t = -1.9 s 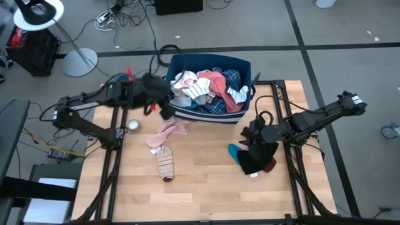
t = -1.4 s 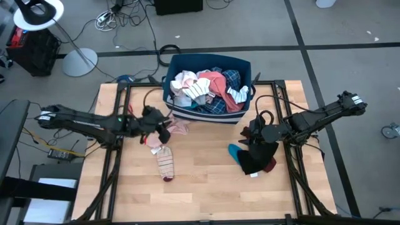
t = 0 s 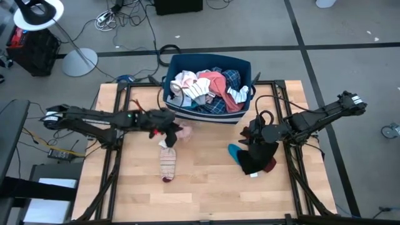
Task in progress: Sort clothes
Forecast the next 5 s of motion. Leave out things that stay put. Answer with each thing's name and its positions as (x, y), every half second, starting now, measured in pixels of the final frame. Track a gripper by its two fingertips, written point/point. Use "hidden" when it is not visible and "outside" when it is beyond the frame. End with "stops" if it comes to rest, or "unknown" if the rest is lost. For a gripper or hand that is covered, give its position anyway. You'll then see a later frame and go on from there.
pink garment: (177, 132) (195, 89) (197, 85) (195, 90) (193, 95) (193, 97) (193, 97) (193, 97) (194, 97) stops
beige striped sock: (168, 163) (168, 163) (168, 163) (168, 163) (168, 163) (168, 163) (168, 163) (171, 155) (182, 126) (188, 97) (189, 94)
robot's left gripper: (182, 128)/(182, 128) (192, 78)/(192, 78) (198, 68)/(200, 70) (187, 80)/(190, 84) (177, 112)/(180, 117) (173, 142)/(176, 146) (170, 154)/(173, 157) (179, 156)/(179, 156) (181, 104)/(181, 104) (190, 79)/(190, 79) (199, 97)/(202, 100)

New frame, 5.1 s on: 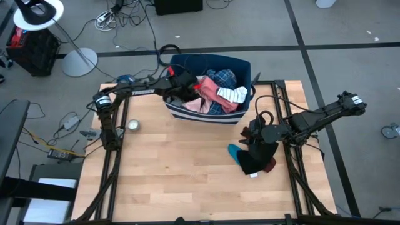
black sock: (256, 157) (256, 157) (256, 157) (256, 157) (256, 154) (258, 139) (240, 118) (222, 97) (216, 91) (216, 95) (217, 95)
robot's left gripper: (197, 100)/(200, 102) (200, 86)/(204, 89) (182, 96)/(185, 103) (168, 127)/(169, 134) (167, 132)/(168, 138) (167, 132)/(168, 138) (163, 132)/(164, 139) (160, 133)/(160, 139) (156, 130)/(156, 137) stops
robot's right gripper: (239, 142)/(241, 135) (239, 142)/(241, 135) (248, 140)/(251, 135) (257, 144)/(260, 139) (257, 154)/(261, 151) (263, 137)/(263, 137) (257, 93)/(257, 93) (226, 80)/(227, 80) (215, 88)/(217, 87) (212, 104)/(217, 99) (223, 87)/(228, 81)

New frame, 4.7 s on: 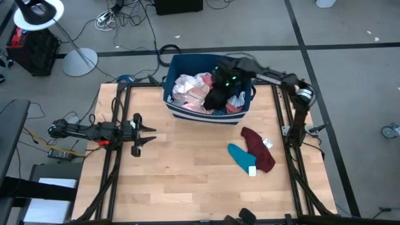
maroon sock: (259, 149) (259, 149) (259, 149) (259, 149) (259, 150) (263, 133) (251, 113) (226, 98) (211, 92) (212, 95) (213, 95)
teal sock: (242, 158) (242, 158) (242, 158) (242, 158) (242, 158) (245, 153) (247, 150) stops
robot's right gripper: (215, 99)/(220, 94) (234, 84)/(238, 78) (262, 102)/(268, 97) (256, 135)/(261, 131) (251, 144)/(257, 140) (262, 133)/(263, 133) (256, 99)/(256, 99) (223, 72)/(223, 72) (212, 93)/(213, 92) (209, 101)/(212, 98) (231, 85)/(234, 80)

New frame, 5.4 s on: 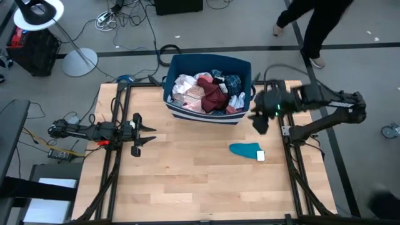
teal sock: (247, 150) (247, 150) (245, 150) (237, 135) (225, 109) (211, 83) (211, 86) stops
robot's right gripper: (247, 116)/(250, 110) (252, 147)/(255, 141) (247, 151)/(250, 146) (246, 145)/(246, 145) (230, 97)/(230, 97) (212, 84)/(212, 84) (205, 99)/(207, 96) (215, 83)/(218, 79) (233, 94)/(234, 89) (236, 132)/(235, 125) (237, 138)/(236, 132)

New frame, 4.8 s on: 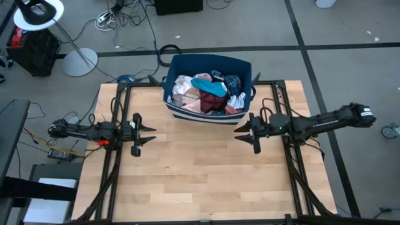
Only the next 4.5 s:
robot's right gripper: (235, 138)/(234, 132) (242, 134)/(241, 129) (245, 134)/(245, 129) stops

